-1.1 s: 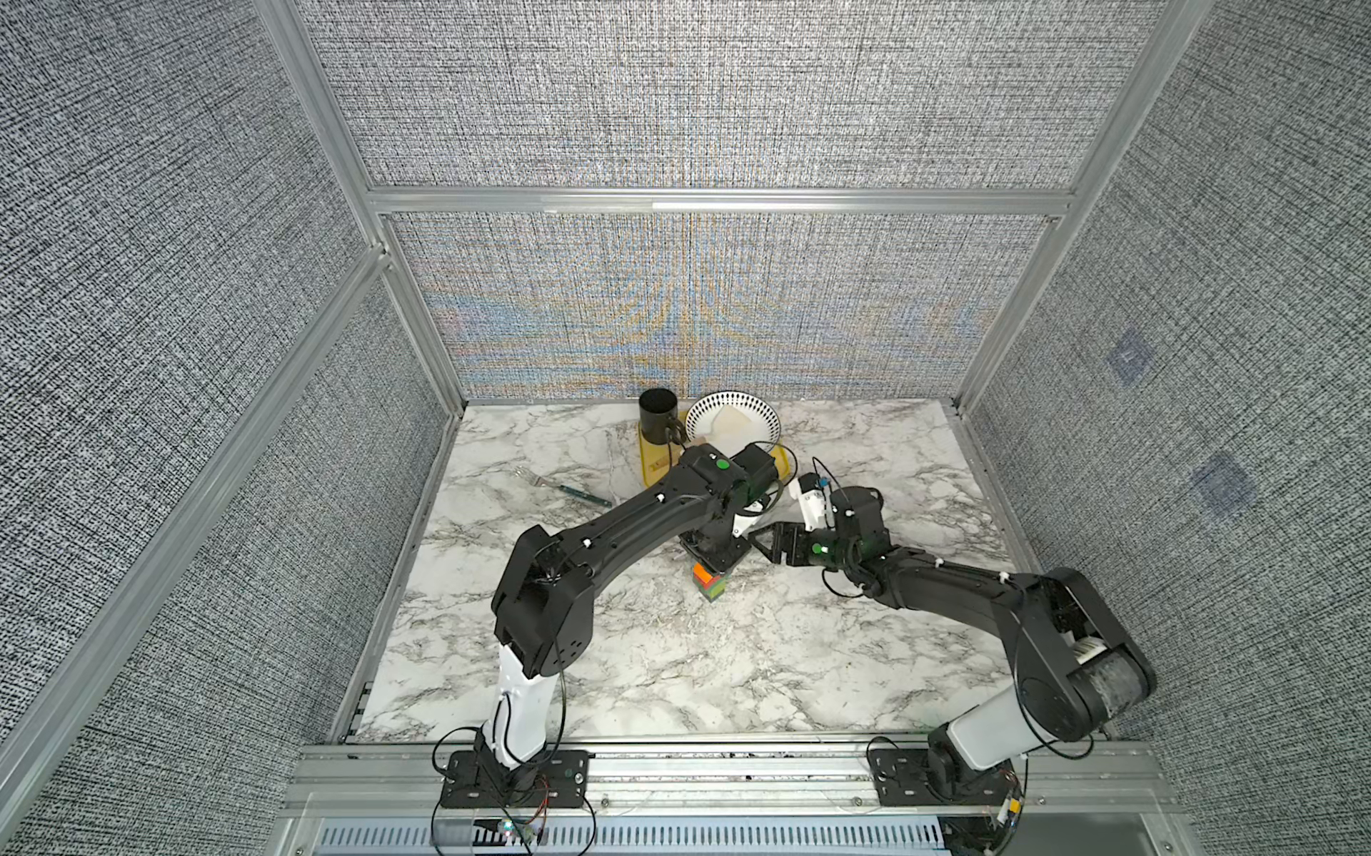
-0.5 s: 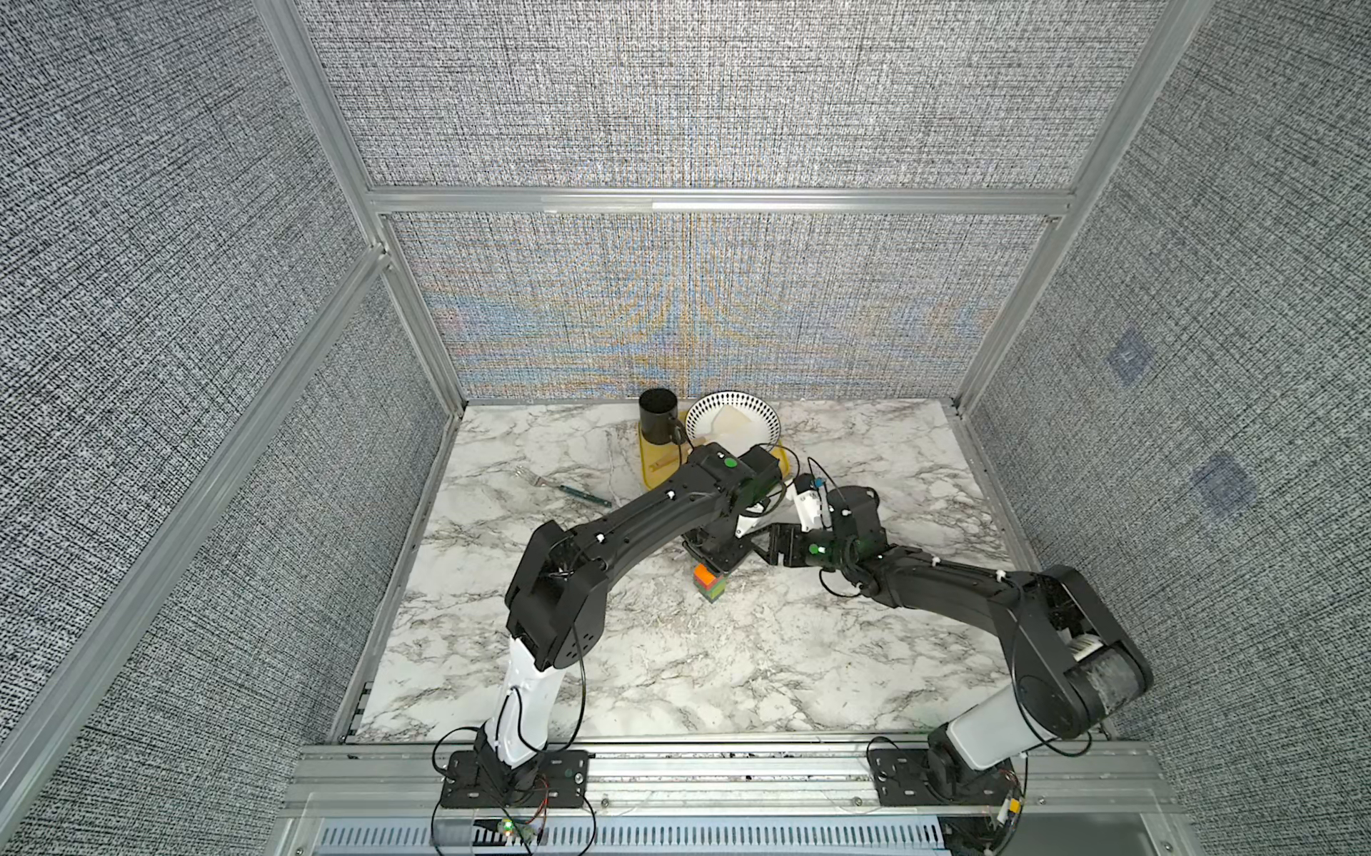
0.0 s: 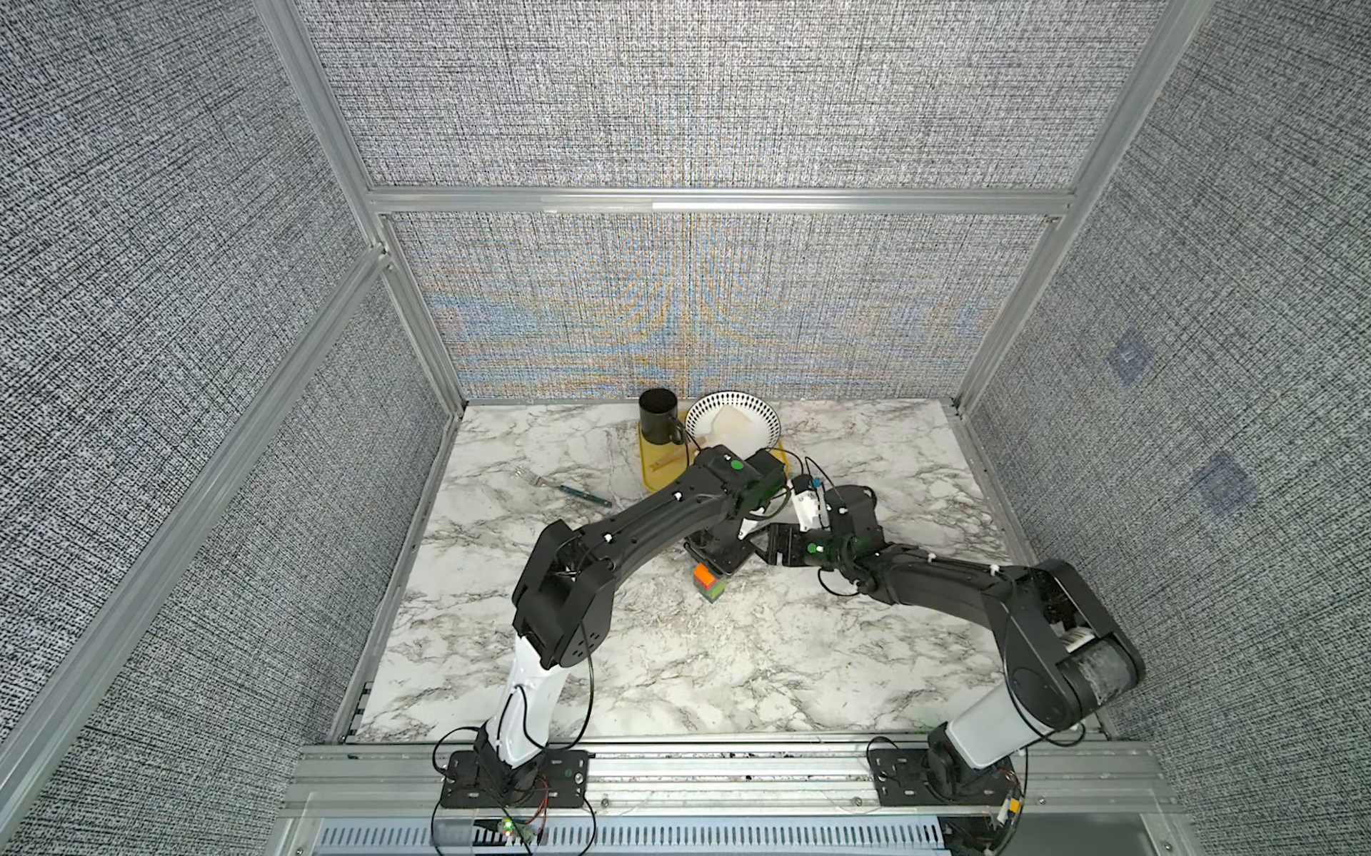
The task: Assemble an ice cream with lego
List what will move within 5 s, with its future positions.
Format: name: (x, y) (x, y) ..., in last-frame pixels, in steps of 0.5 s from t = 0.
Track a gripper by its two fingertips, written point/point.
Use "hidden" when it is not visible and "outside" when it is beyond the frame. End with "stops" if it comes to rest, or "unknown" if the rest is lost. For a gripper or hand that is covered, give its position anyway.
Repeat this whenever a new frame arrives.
multicolored lego stack: (711, 578) (711, 578) (711, 578) (711, 578) (711, 578) (711, 578) (711, 578) (713, 574) (713, 567) (728, 552) (753, 564)
robot's left gripper: (702, 568)/(716, 581) (704, 568)/(719, 580) (705, 566)/(728, 583) (708, 546)/(748, 575) (674, 516)/(725, 543) (578, 525)/(640, 545) (578, 511)/(641, 528) (578, 511)/(641, 528) (578, 512)/(641, 528) (580, 513)/(643, 529) (590, 516)/(652, 534)
robot's right gripper: (744, 539)/(769, 540) (745, 537)/(771, 538) (746, 540)/(772, 541) (747, 538)/(773, 540) (751, 546)/(778, 542) (730, 629)/(753, 604) (712, 608)/(731, 587) (704, 593)/(720, 578) (707, 583)/(718, 574) (717, 569)/(729, 562) (764, 584)/(778, 581)

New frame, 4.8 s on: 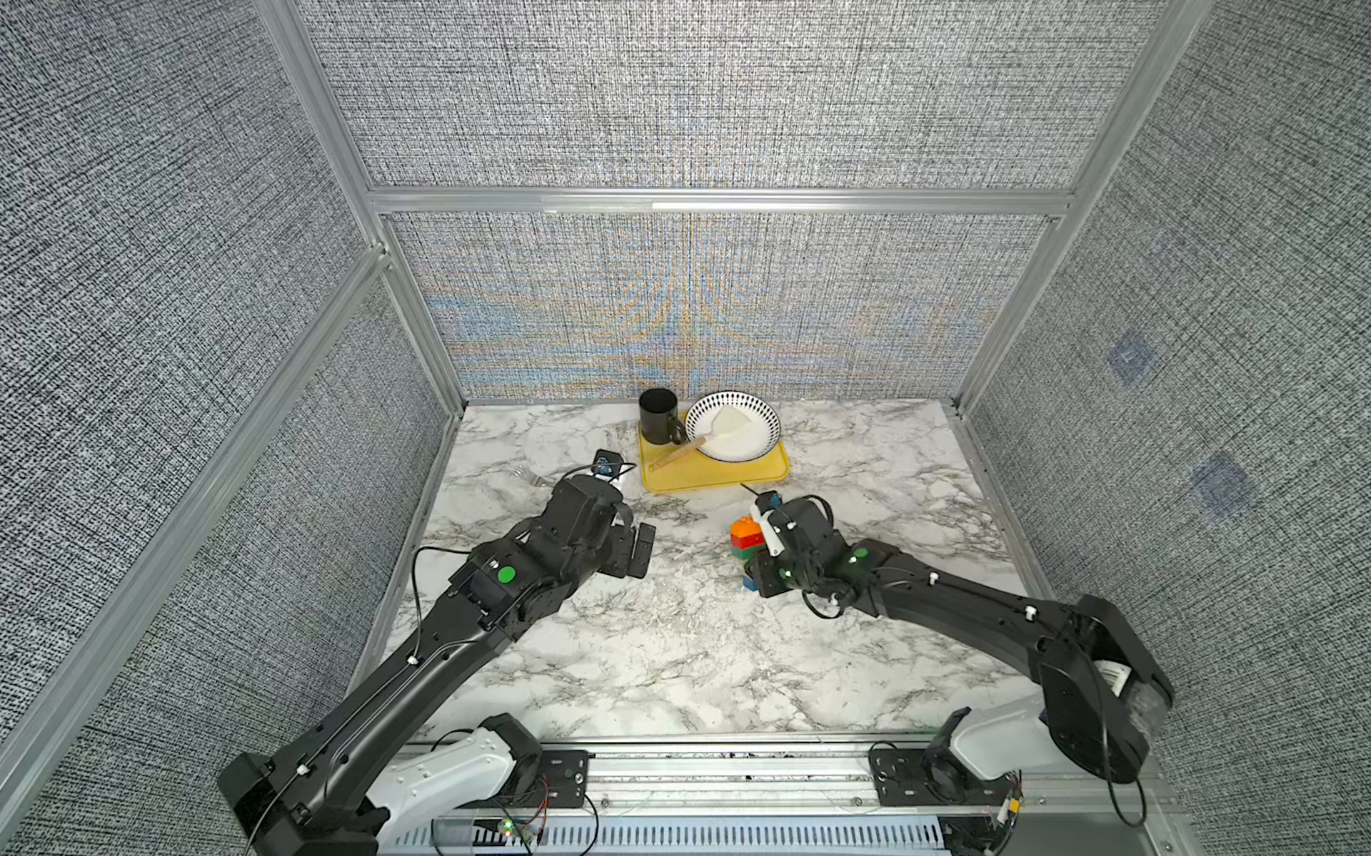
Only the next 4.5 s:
multicolored lego stack: (748, 552) (760, 579) (766, 595) stops
robot's left gripper: (585, 514)/(647, 531) (595, 519)/(657, 537) (596, 519)/(657, 537) (595, 519)/(656, 536) (590, 519)/(652, 535) (534, 485)/(604, 488) (442, 496)/(498, 466) (442, 525)/(493, 496) (479, 538)/(533, 523) (507, 516)/(561, 512)
robot's right gripper: (747, 569)/(761, 565) (770, 604)/(784, 600) (764, 608)/(778, 604) (761, 610)/(783, 607) (755, 618)/(775, 616) (803, 522)/(836, 522) (899, 479)/(945, 504) (913, 518)/(967, 539) (878, 523)/(935, 528) (883, 508)/(938, 512)

